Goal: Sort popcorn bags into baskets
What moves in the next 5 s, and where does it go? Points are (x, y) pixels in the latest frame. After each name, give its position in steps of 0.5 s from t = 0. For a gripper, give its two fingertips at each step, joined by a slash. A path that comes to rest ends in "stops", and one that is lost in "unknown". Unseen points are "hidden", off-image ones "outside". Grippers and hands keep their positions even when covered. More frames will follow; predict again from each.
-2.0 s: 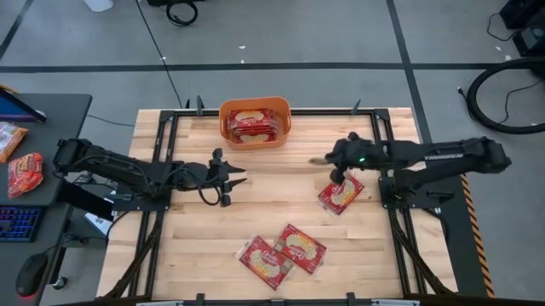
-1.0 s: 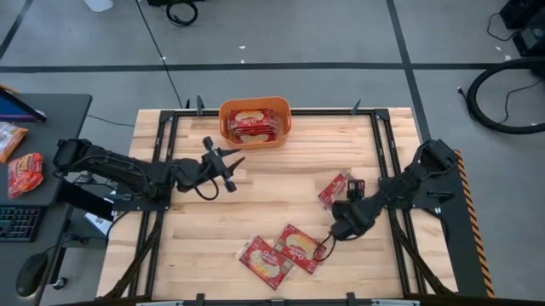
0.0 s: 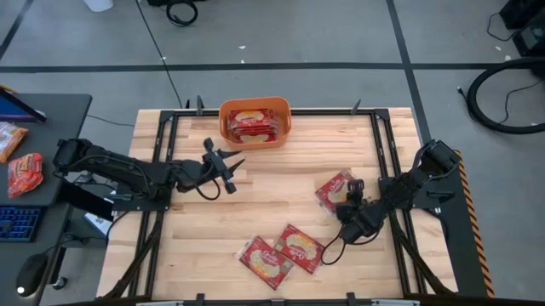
red popcorn bag: (337, 191) (331, 190) (300, 178) (276, 154) (253, 131) (248, 119) (250, 120) stops
red popcorn bag: (300, 249) (300, 249) (300, 249) (300, 249) (300, 249) (300, 249) (300, 249) (300, 249) (300, 249) (301, 235) (304, 207)
robot's left gripper: (242, 151)/(246, 159) (242, 159)/(245, 166) (242, 161)/(245, 168) (240, 164)/(243, 172) (227, 168)/(230, 176) (214, 160)/(217, 168) stops
robot's right gripper: (347, 200)/(347, 195) (341, 197)/(341, 197) (310, 181)/(310, 181) (278, 154)/(278, 154) (263, 134)/(263, 133) (255, 117)/(255, 117) (257, 123)/(258, 118) (262, 172)/(262, 165) (283, 230)/(281, 223) (302, 241)/(300, 234) (301, 206)/(299, 200)

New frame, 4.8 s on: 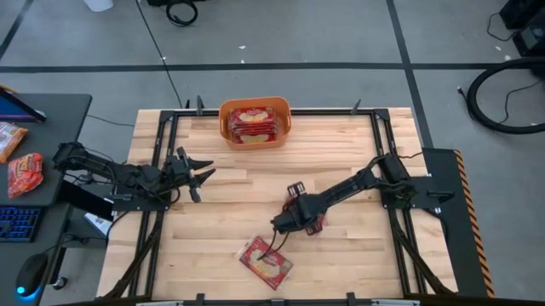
red popcorn bag: (303, 215) (304, 196) (304, 196) (304, 196) (304, 196) (302, 198) (300, 201) (292, 205) (282, 208) (277, 207) (275, 204)
robot's left gripper: (214, 162)/(217, 169) (214, 162)/(217, 169) (214, 162)/(217, 169) (214, 162)/(217, 169) (214, 162)/(217, 169) (214, 162)/(217, 169) (226, 178)/(227, 186) (240, 186)/(241, 201) (257, 192)/(257, 208) (265, 198)/(264, 210) (265, 200)/(265, 202)
robot's right gripper: (304, 211)/(301, 204) (308, 211)/(307, 205) (326, 215)/(326, 207) (327, 216)/(328, 205) (323, 211)/(324, 202) (323, 205)/(322, 204) (320, 207)/(320, 207) (315, 210)/(315, 210) (302, 213)/(302, 213) (296, 214)/(296, 214) (294, 199)/(295, 195)

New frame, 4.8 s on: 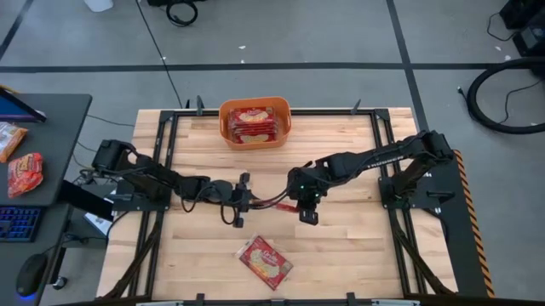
red popcorn bag: (276, 206) (274, 202) (271, 198) (270, 195) (270, 195) (273, 191) (278, 177) (266, 148) (250, 130) (250, 123) (248, 116)
robot's left gripper: (265, 203)/(265, 205) (266, 201)/(266, 202) (269, 197)/(269, 199) (269, 198)/(269, 200) (270, 194)/(270, 196) (270, 193)/(270, 198) (250, 187)/(252, 196) (239, 184)/(241, 194) (241, 184)/(242, 194) (243, 176)/(245, 186) (243, 166)/(246, 175)
robot's right gripper: (296, 213)/(296, 211) (285, 202)/(285, 193) (280, 206)/(280, 195) (279, 199)/(279, 187) (279, 201)/(279, 188) (280, 197)/(280, 196) (282, 180)/(282, 179) (265, 150)/(265, 149) (254, 133)/(254, 131) (252, 123)/(253, 121) (249, 123)/(249, 121)

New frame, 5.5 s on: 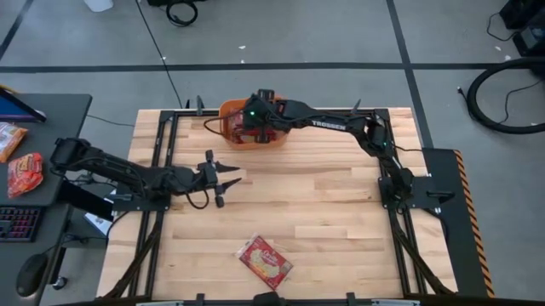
red popcorn bag: (266, 263) (266, 263) (266, 263) (266, 263) (266, 263) (266, 263) (266, 263) (266, 262) (267, 260) (267, 253) (267, 246)
robot's left gripper: (241, 169)/(243, 178) (240, 179)/(240, 189) (240, 176)/(240, 186) (240, 191)/(239, 201) (241, 207)/(239, 217) (246, 238)/(243, 248) (242, 257)/(238, 266) (247, 251)/(242, 260) (247, 250)/(246, 252) (250, 243)/(250, 243) (253, 228)/(253, 228)
robot's right gripper: (255, 115)/(255, 114) (253, 112)/(253, 111) (254, 118)/(255, 109) (266, 159)/(266, 149) (279, 209)/(279, 198) (287, 242)/(288, 231) (290, 255)/(291, 244) (286, 260)/(287, 248) (288, 266)/(289, 254) (281, 258)/(282, 247) (266, 256)/(267, 239)

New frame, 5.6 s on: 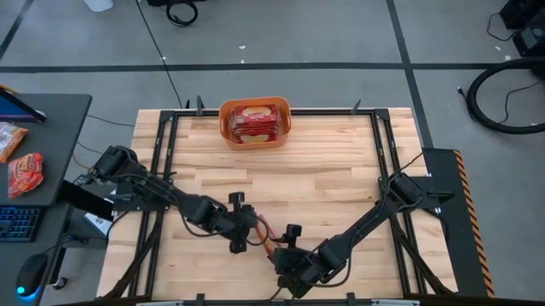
red popcorn bag: (267, 237) (269, 235) (270, 232) (271, 230) (271, 230) (269, 228) (266, 222) (264, 183) (261, 147) (259, 129) (256, 111)
robot's left gripper: (254, 222)/(254, 222) (255, 221)/(255, 221) (255, 224)/(255, 224) (254, 230)/(254, 230) (254, 234)/(252, 243) (263, 224)/(261, 239) (257, 223)/(257, 226) (253, 186)/(253, 188) (254, 125)/(255, 126) (250, 113)/(250, 115) (247, 107)/(249, 116)
robot's right gripper: (267, 256)/(271, 240) (263, 257)/(266, 241) (274, 245)/(278, 230) (282, 237)/(284, 227) (283, 234)/(284, 234) (272, 234)/(272, 233) (272, 232)/(272, 230) (297, 214)/(300, 206) (305, 217)/(309, 209) (304, 221)/(309, 213) (304, 224)/(309, 216)

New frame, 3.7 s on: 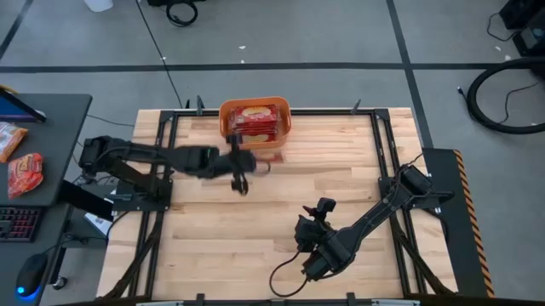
red popcorn bag: (262, 158) (260, 140) (258, 122) (256, 112) stops
robot's left gripper: (254, 159)/(254, 161) (251, 113)/(252, 114) (251, 111)/(252, 116) (247, 115)/(250, 124) (252, 150)/(253, 159) (250, 175)/(249, 185) (234, 176)/(233, 187) (223, 170)/(223, 180) (215, 164)/(217, 173) (213, 162)/(215, 170) (211, 169)/(212, 175)
robot's right gripper: (300, 216)/(304, 207) (306, 218)/(310, 210) (304, 224)/(308, 216) (305, 222)/(310, 214) (310, 203)/(313, 197) (319, 191)/(322, 186) (326, 190)/(325, 186) (329, 178)/(329, 177) (335, 164)/(335, 164) (337, 165)/(338, 165) (341, 168)/(341, 167)

